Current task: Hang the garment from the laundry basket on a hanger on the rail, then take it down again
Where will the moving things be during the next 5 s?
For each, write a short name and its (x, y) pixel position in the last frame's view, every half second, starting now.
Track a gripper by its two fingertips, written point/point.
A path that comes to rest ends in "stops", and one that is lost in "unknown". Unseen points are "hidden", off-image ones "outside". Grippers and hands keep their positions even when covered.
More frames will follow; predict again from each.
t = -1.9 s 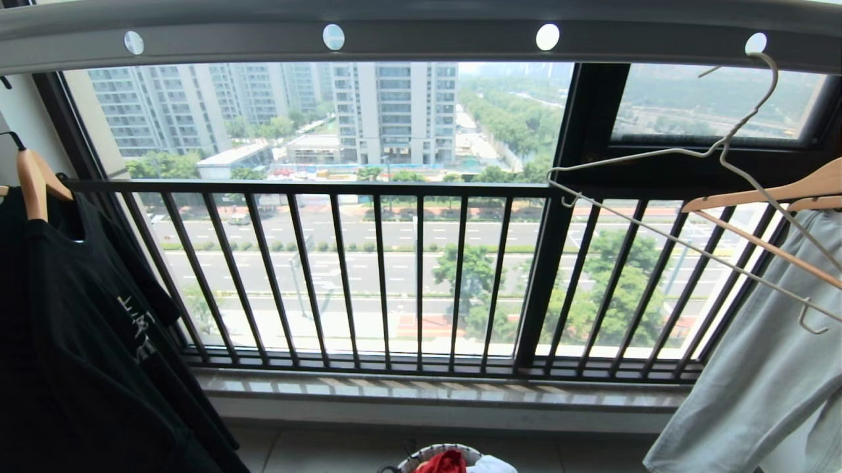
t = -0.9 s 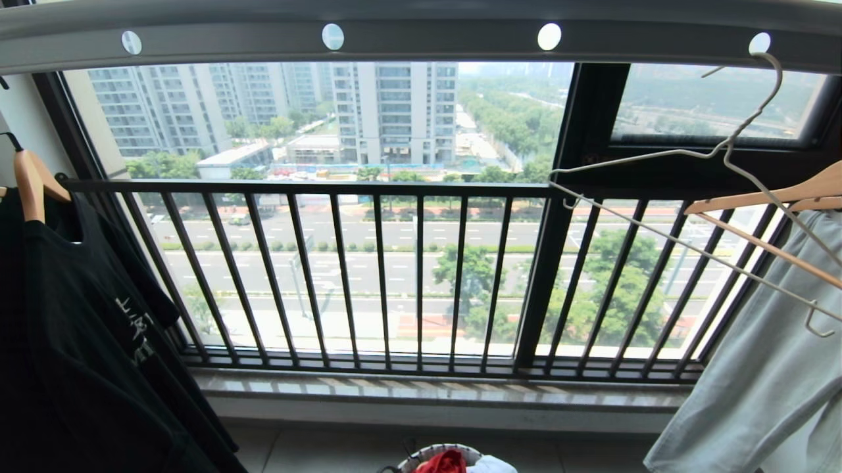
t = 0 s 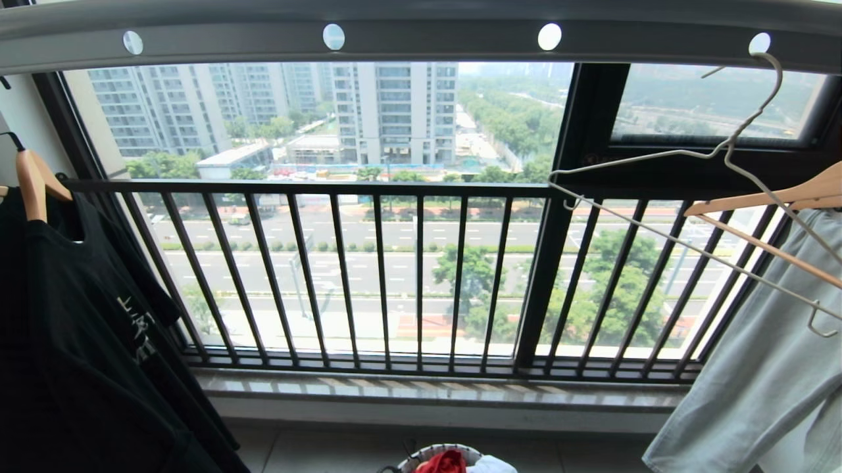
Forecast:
robot's right gripper: outside outside outside (832, 204)/(833, 204) (819, 236)/outside (783, 231)/(830, 209) (743, 272)/(792, 248) (728, 288)/(777, 264) (722, 297)/(771, 273) (729, 302)/(763, 284) (741, 295)/(749, 291)

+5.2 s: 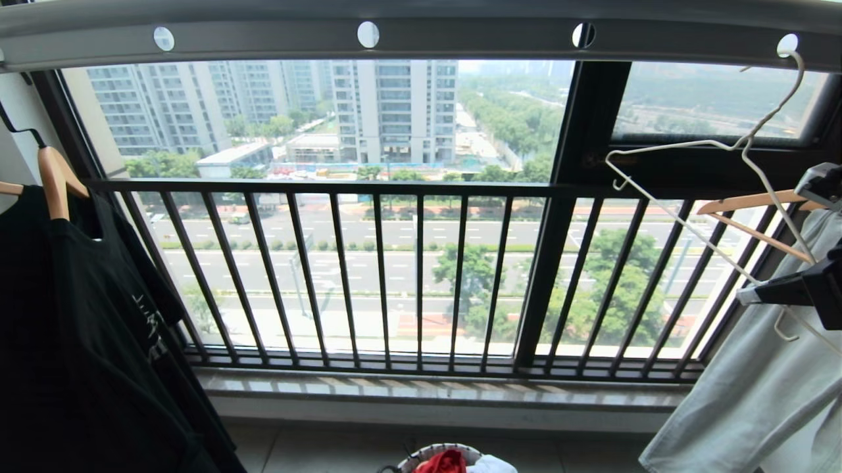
white wire hanger: (739, 201) (750, 199) (758, 196) (764, 198) (774, 200) (783, 202) (781, 212) (770, 258) (735, 300) (697, 310) (660, 302)
robot's right gripper: (741, 294)/(748, 290) (744, 293)/(751, 289) (753, 288)/(760, 284) (769, 290)/(777, 286) (788, 299)/(796, 294) (767, 292)/(774, 288) (764, 294)/(771, 289) (777, 371)/(782, 362) (748, 424)/(750, 413) (696, 430)/(696, 420) (646, 412)/(646, 403)

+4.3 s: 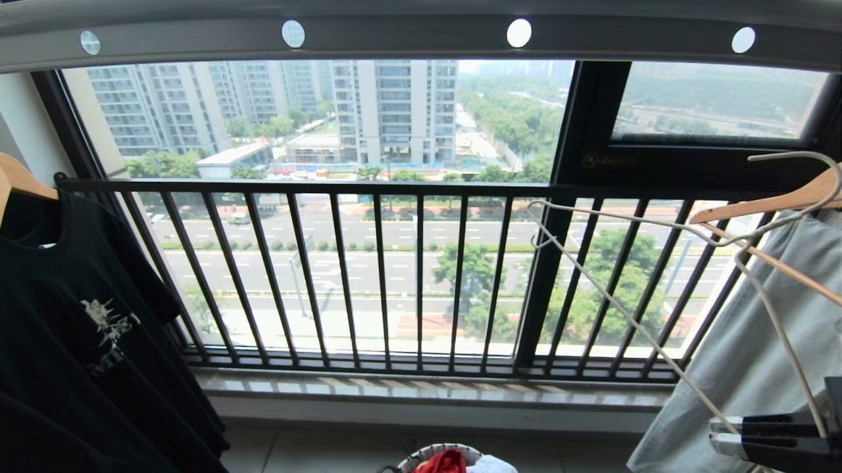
white wire hanger: (709, 313) (673, 305) (636, 297) (611, 291) (610, 290) (611, 291) (612, 292) (612, 292) (616, 292) (624, 294) (630, 291)
red T-shirt: (439, 472) (438, 472) (437, 472) (436, 471) (435, 466) (434, 456) (433, 445) (432, 431) (432, 425) stops
robot's right gripper: (714, 436)/(714, 425) (658, 414)/(659, 405) (627, 384)/(627, 376) (614, 385)/(614, 377) (613, 384)/(614, 376) (614, 384)/(614, 375) (614, 385)/(615, 377) (615, 385)/(615, 377) (616, 384)/(617, 376) (627, 388)/(627, 380) (627, 381)/(628, 374)

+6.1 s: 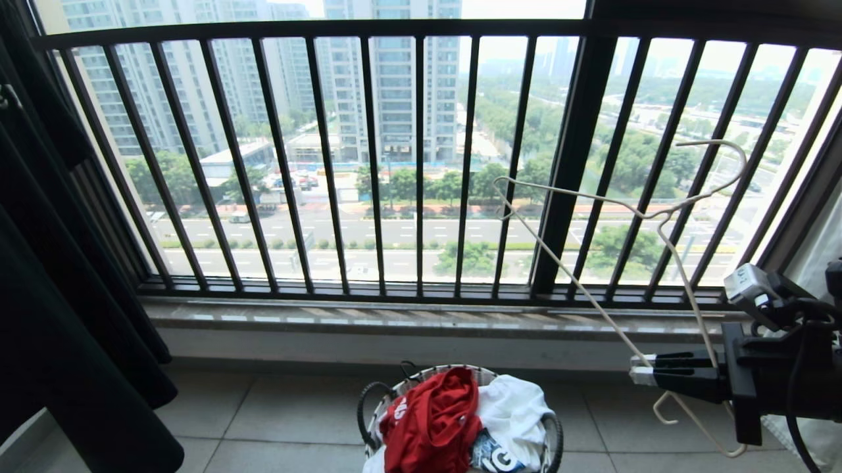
white wire hanger: (642, 277) (646, 270) (649, 267) (652, 263) (658, 258) (663, 254) (668, 251) (672, 250) (693, 231) (704, 223) (712, 216)
red T-shirt: (432, 423) (432, 423) (432, 419) (432, 413) (432, 406) (432, 400) (433, 392) stops
robot's left gripper: outside outside outside outside outside outside outside outside outside outside (79, 400)/(82, 401)
robot's right gripper: (633, 371)/(635, 363) (633, 361)/(635, 353) (635, 360)/(637, 353) (638, 358)/(640, 351) (644, 355)/(646, 347) (649, 351)/(650, 343) (652, 350)/(654, 342) (653, 347)/(655, 340) (665, 327)/(666, 320) (671, 324)/(673, 317) (677, 323)/(679, 315)

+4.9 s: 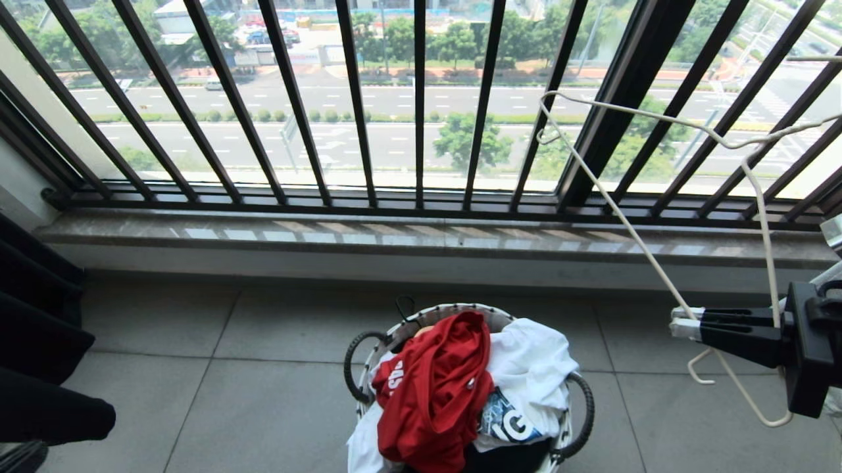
white wire hanger: (710, 218) (713, 213) (717, 209) (719, 206) (720, 206) (727, 201) (737, 194) (737, 194) (739, 192) (745, 185) (745, 185)
robot's left gripper: (42, 441)/(46, 442) (230, 323)/(232, 325) (385, 289)/(387, 290) (441, 301)/(442, 302) (459, 316)/(461, 318) (468, 294)/(487, 311) (464, 297)/(495, 325) (454, 288)/(489, 318) (446, 287)/(480, 319) (448, 292)/(482, 326) (456, 291)/(483, 317)
robot's right gripper: (676, 323)/(677, 316) (678, 320)/(679, 312) (680, 311)/(682, 304) (681, 309)/(682, 302) (681, 309)/(682, 302) (688, 306)/(690, 299) (695, 303)/(697, 296) (696, 303)/(698, 295) (697, 300)/(698, 293) (699, 293)/(700, 286) (699, 293)/(700, 286)

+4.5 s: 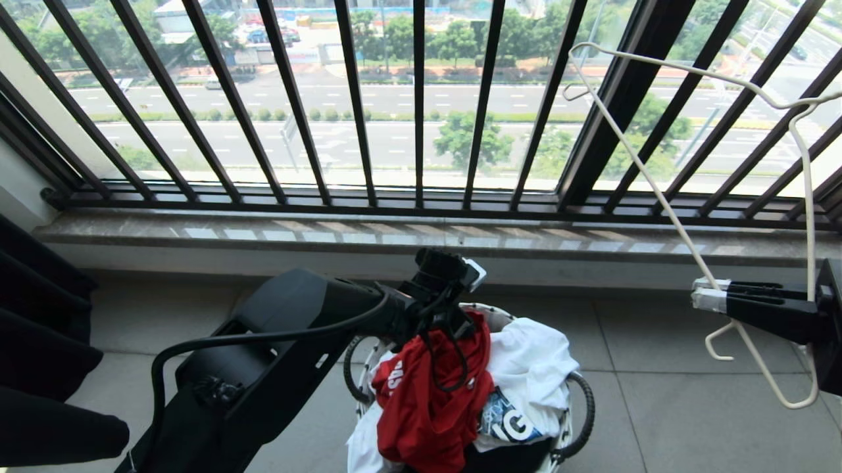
white wire hanger: (745, 185) (745, 185) (744, 185) (740, 188) (717, 211) (698, 231) (694, 236) (689, 241) stops
red T-shirt: (433, 392) (433, 392) (433, 391) (431, 387) (420, 381) (411, 376) (406, 376) (400, 377) (394, 381) (384, 388) (383, 392)
robot's left gripper: (447, 292)/(482, 325) (456, 290)/(484, 317) (468, 302)/(470, 303) (459, 281)/(460, 283) (404, 256)/(406, 257) (323, 248)/(326, 249) (306, 241)/(309, 242) (305, 248)/(308, 249) stops
robot's right gripper: (699, 293)/(700, 286) (699, 293)/(701, 286) (699, 293)/(700, 286) (696, 296)/(697, 289) (681, 318)/(682, 309) (665, 352)/(665, 342) (655, 361)/(654, 351) stops

